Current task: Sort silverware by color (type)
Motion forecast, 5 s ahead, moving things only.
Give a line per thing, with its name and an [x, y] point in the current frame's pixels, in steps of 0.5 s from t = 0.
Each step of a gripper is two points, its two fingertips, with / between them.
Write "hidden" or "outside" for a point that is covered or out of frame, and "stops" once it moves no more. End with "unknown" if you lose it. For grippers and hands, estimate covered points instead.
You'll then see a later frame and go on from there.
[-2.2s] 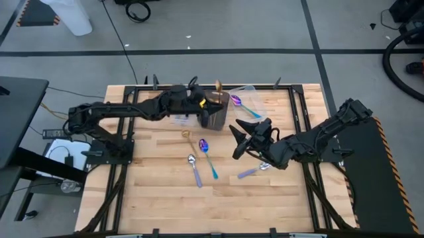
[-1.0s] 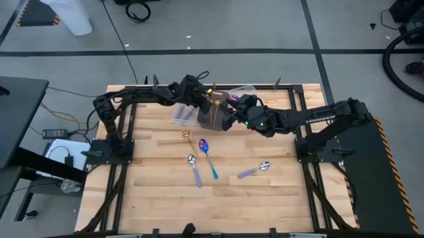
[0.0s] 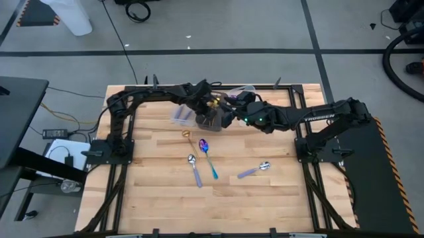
silver spoon with lavender handle: [195, 170] [195, 170] [195, 170] [195, 170] [195, 170] [195, 170] [195, 170] [195, 170] [195, 170] [194, 170] [186, 173]
robot's left gripper: [210, 115]/[210, 116] [209, 115]/[210, 115] [208, 115]/[210, 116] [208, 112]/[211, 113] [209, 105]/[213, 107] [203, 111]/[207, 113] [193, 125]/[197, 128] [189, 137]/[193, 140] [187, 140]/[192, 141] [187, 142]/[191, 143] [185, 144]/[186, 144]
robot's right gripper: [219, 102]/[224, 98] [218, 106]/[223, 102] [217, 110]/[222, 105] [218, 110]/[223, 107] [218, 114]/[223, 110] [217, 121]/[222, 116] [218, 124]/[222, 119] [218, 127]/[222, 122] [218, 132]/[222, 127] [218, 138]/[221, 132] [220, 147]/[223, 141]

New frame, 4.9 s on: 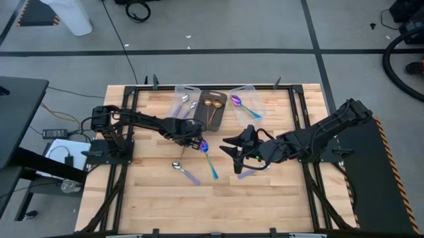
gold spoon: [184, 146] [189, 140] [198, 130] [204, 115] [205, 106] [206, 97] [208, 93] [214, 99] [213, 102] [212, 104] [211, 107]
robot's left gripper: [185, 144]/[186, 144] [189, 141]/[189, 142] [200, 137]/[200, 138] [207, 120]/[207, 120] [207, 114]/[207, 114] [207, 105]/[207, 105] [210, 92]/[210, 93] [214, 99]/[215, 100] [213, 103]/[213, 103] [210, 105]/[210, 106] [210, 106]/[212, 108]
robot's right gripper: [220, 147]/[223, 140] [222, 150]/[225, 143] [222, 150]/[225, 144] [223, 149]/[227, 143] [223, 143]/[227, 137] [222, 141]/[226, 136] [222, 133]/[226, 129] [222, 131]/[226, 126] stops

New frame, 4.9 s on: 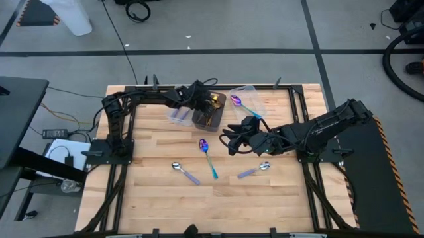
robot's left gripper: [210, 106]/[212, 107] [208, 108]/[210, 111] [211, 114]/[213, 117] [202, 136]/[204, 139] [201, 142]/[206, 145] [195, 149]/[199, 153] [190, 151]/[192, 157] [183, 147]/[185, 153] [184, 140]/[185, 146] [192, 123]/[194, 129] [187, 138]/[189, 144]
robot's right gripper: [223, 130]/[228, 126] [225, 132]/[230, 128] [226, 139]/[230, 135] [227, 147]/[232, 143] [229, 154]/[233, 149] [228, 154]/[231, 150] [221, 139]/[226, 135] [215, 113]/[220, 110] [211, 104]/[215, 100] [212, 117]/[214, 111] [209, 128]/[212, 124]

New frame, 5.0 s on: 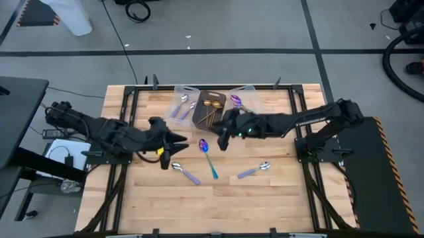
iridescent spoon: [207, 156] [207, 156] [207, 156] [207, 156] [207, 156] [207, 156] [207, 156] [213, 156] [217, 158] [225, 143] [233, 128]
robot's left gripper: [187, 138]/[189, 144] [178, 157]/[179, 164] [176, 154]/[177, 161] [166, 156]/[168, 162] [158, 151]/[161, 157] [156, 152]/[159, 158] stops
robot's right gripper: [209, 128]/[212, 124] [206, 146]/[209, 143] [201, 150]/[204, 147] [201, 148]/[204, 145] [202, 156]/[206, 152] [205, 156]/[210, 150] [206, 158]/[210, 153] [210, 156]/[210, 155] [212, 157]/[213, 156] [214, 154]/[214, 154] [219, 130]/[220, 130]

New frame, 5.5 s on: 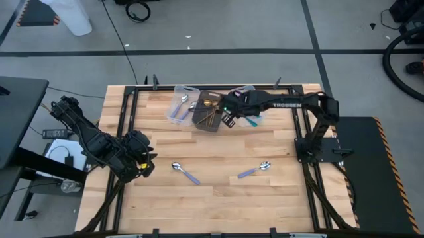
iridescent spoon: [241, 112] [244, 110] [246, 108] stops
robot's left gripper: [154, 150]/[157, 155] [157, 138]/[161, 143] [158, 123]/[163, 127] [162, 123]/[167, 128] [162, 123]/[167, 127] [162, 123]/[167, 127] [165, 132]/[170, 137] [172, 146]/[176, 151] [185, 161]/[187, 167] [215, 168]/[218, 174] [221, 169]/[225, 171]
robot's right gripper: [235, 109]/[236, 109] [245, 98]/[245, 98] [245, 101]/[245, 101] [245, 105]/[246, 105] [245, 107]/[246, 106] [244, 106]/[247, 103] [240, 96]/[243, 93] [222, 109]/[226, 106] [228, 129]/[232, 126] [244, 132]/[247, 128] [258, 163]/[258, 157]

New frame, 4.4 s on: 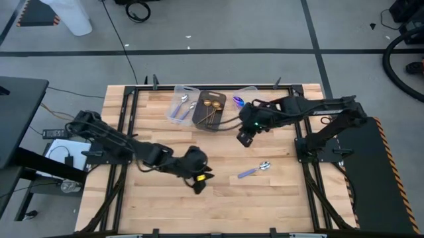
silver spoon with lavender handle: [255, 170] [255, 170] [255, 170] [255, 170] [255, 170] [251, 170] [246, 170] [242, 169] [239, 166] [235, 164] [235, 164]
robot's left gripper: [211, 170]/[213, 175] [222, 168]/[226, 171] [219, 175]/[223, 176] [219, 176]/[223, 177] [218, 177]/[222, 178] [217, 179]/[221, 181] [221, 178]/[225, 180] [222, 171]/[229, 174] [225, 172]/[231, 175] [225, 173]/[230, 174] [227, 172]/[228, 173]
robot's right gripper: [239, 130]/[242, 126] [256, 157]/[256, 151] [261, 175]/[259, 170] [259, 174]/[257, 167] [258, 171]/[257, 166] [257, 170]/[257, 169] [252, 170]/[252, 170] [242, 171]/[242, 171] [237, 168]/[236, 167] stops

